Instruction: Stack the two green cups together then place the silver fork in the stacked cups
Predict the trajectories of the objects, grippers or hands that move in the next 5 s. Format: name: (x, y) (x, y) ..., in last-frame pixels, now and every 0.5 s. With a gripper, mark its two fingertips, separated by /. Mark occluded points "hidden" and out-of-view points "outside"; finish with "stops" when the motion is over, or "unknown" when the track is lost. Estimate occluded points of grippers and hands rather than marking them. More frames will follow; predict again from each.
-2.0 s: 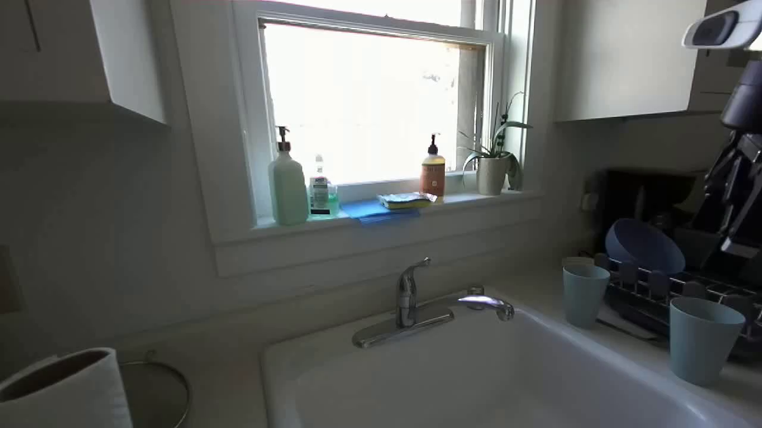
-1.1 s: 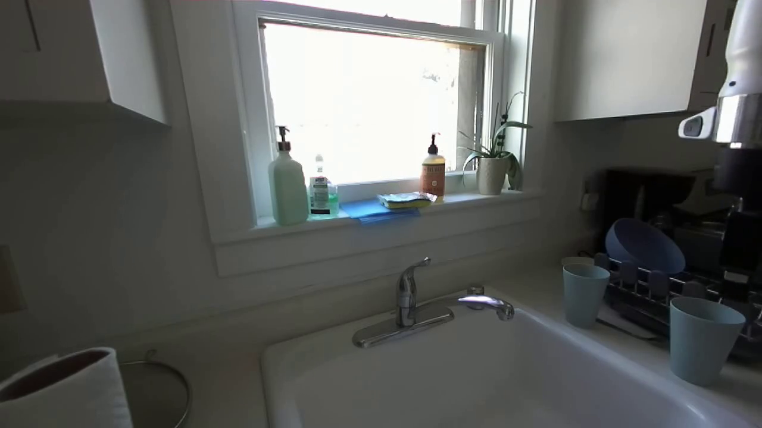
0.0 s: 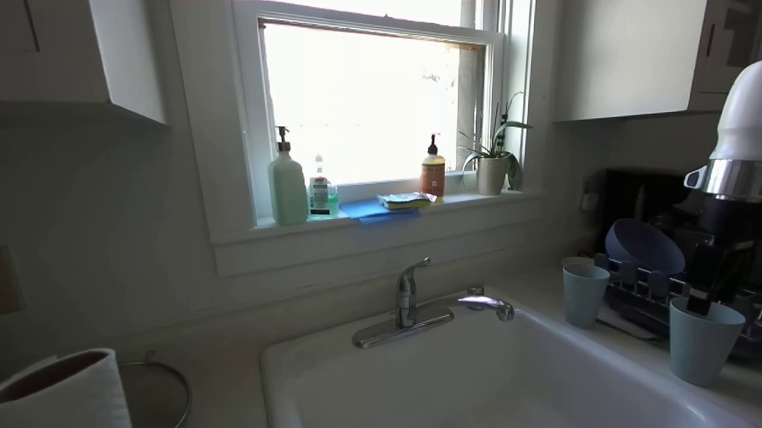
pale green plastic cup: (702, 340) (702, 340) (699, 336) (691, 328) (679, 264) (627, 217) (606, 232) (600, 248) (588, 280) (587, 285) (586, 288)
gripper: (722, 301)/(697, 311) (704, 312)/(679, 322) (686, 334)/(675, 338) (674, 319)/(672, 319) (665, 260)/(664, 261) (615, 207)/(614, 208) (592, 226)/(591, 226) (589, 241)/(587, 241) (588, 253)/(581, 256) (601, 249)/(578, 257) (663, 251)/(636, 265)

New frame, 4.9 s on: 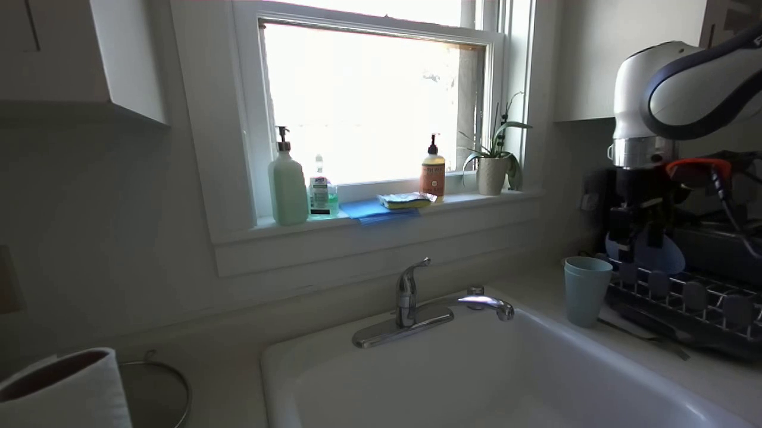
silver fork: (644, 338) (644, 338) (644, 338) (644, 338) (644, 338) (644, 338) (644, 338) (639, 339) (636, 335) (640, 327) (646, 302)
gripper: (654, 247)/(627, 261) (696, 292)/(670, 307) (678, 319)/(652, 335) (668, 332)/(645, 352) (665, 339)/(642, 359) (663, 339)/(641, 360) (663, 343)/(642, 365) (657, 352)/(644, 366) (654, 356)/(652, 358) (664, 351)/(664, 352) (697, 321)/(697, 322)

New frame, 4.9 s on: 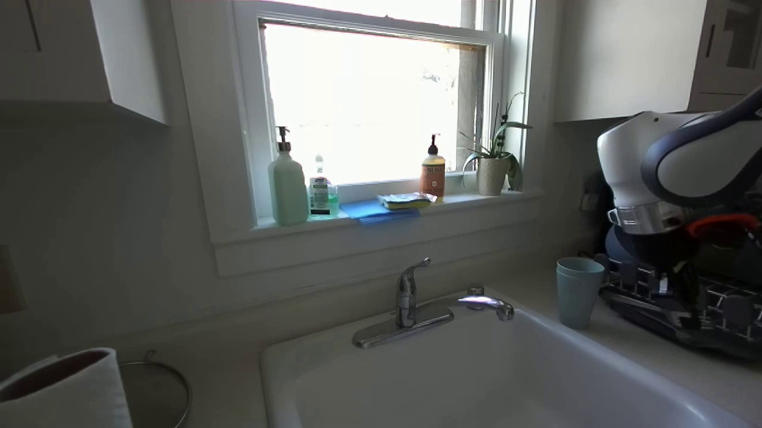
silver fork: (649, 307) (630, 272) (611, 236) (595, 217) (589, 227) (599, 232) (619, 232) (618, 247) (610, 259) (605, 265) (598, 268)
gripper: (692, 326)/(691, 326) (718, 288)/(718, 289) (661, 228)/(660, 229) (610, 237)/(609, 238) (600, 252)/(600, 253) (624, 247)/(624, 247) (647, 240)/(647, 241) (643, 253)/(643, 253) (635, 260)/(634, 260) (631, 265)/(630, 265) (618, 272)/(618, 272)

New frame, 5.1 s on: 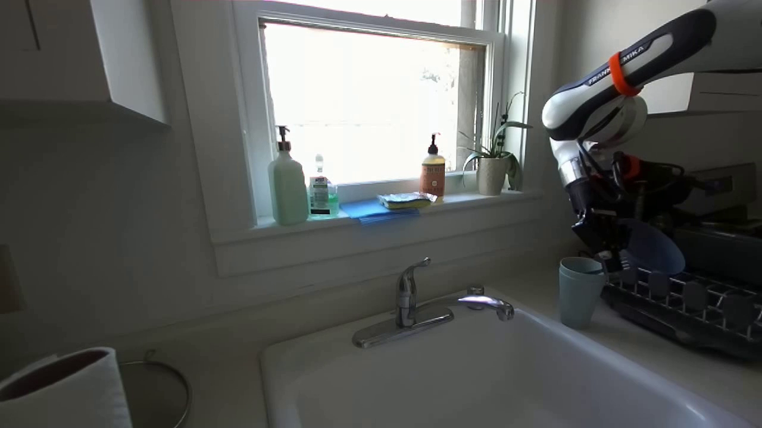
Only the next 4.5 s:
silver fork: (596, 269) (595, 269) (590, 268) (587, 269) (585, 271) (586, 272) (579, 272) (571, 272) stops
gripper: (617, 272)/(616, 272) (613, 266)/(612, 265) (606, 260)/(605, 260) (600, 261)/(599, 261) (595, 262)/(594, 262) (598, 263)/(593, 261) (604, 266)/(577, 259) (599, 254)/(560, 245) (586, 221)/(550, 220) (585, 204)/(550, 205)

